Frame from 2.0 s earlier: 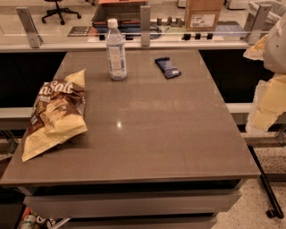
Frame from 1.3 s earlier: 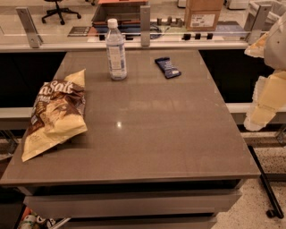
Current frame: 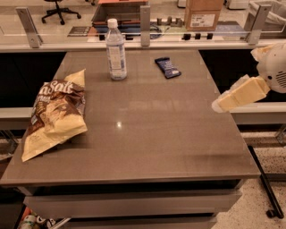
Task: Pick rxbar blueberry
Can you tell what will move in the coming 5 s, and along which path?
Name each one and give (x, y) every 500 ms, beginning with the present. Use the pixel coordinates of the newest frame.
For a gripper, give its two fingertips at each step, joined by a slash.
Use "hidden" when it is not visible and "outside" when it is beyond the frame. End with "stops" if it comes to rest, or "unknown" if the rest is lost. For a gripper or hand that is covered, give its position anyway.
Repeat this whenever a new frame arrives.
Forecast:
robot gripper: (214, 108)/(252, 53) (198, 100)/(242, 55) (182, 92)/(231, 58) (176, 86)/(226, 60) (171, 79)/(220, 62) (168, 78)/(216, 60) (162, 74)/(210, 54) (158, 69)/(204, 51) (158, 65)/(202, 51) (157, 66)/(200, 53) (156, 68)/(198, 55)

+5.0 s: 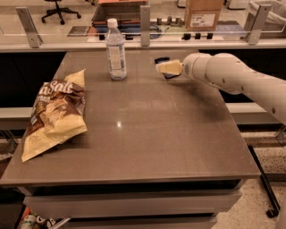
blue rxbar snack bar: (168, 68) (168, 68) (168, 68) (168, 67) (168, 66) (169, 66) (169, 65) (170, 58) (173, 51) (180, 42) (188, 32)
robot gripper: (156, 68)/(198, 55) (149, 71)/(191, 58) (149, 72)/(188, 60) (151, 71)/(185, 61) (157, 69)/(181, 61) (162, 67)/(177, 62) (164, 66)/(175, 61) (164, 59)/(176, 55) (168, 52)/(179, 48) (174, 44)/(186, 39) (183, 35)/(195, 30)

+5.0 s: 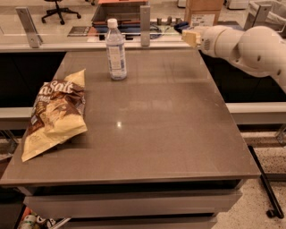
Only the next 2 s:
blue rxbar snack bar: (188, 32) (193, 23) (198, 14) (193, 15) (184, 24)
robot gripper: (183, 35)/(195, 30) (189, 25)/(201, 20) (195, 16)/(206, 10) (191, 17)/(201, 10) (182, 25)/(192, 17)

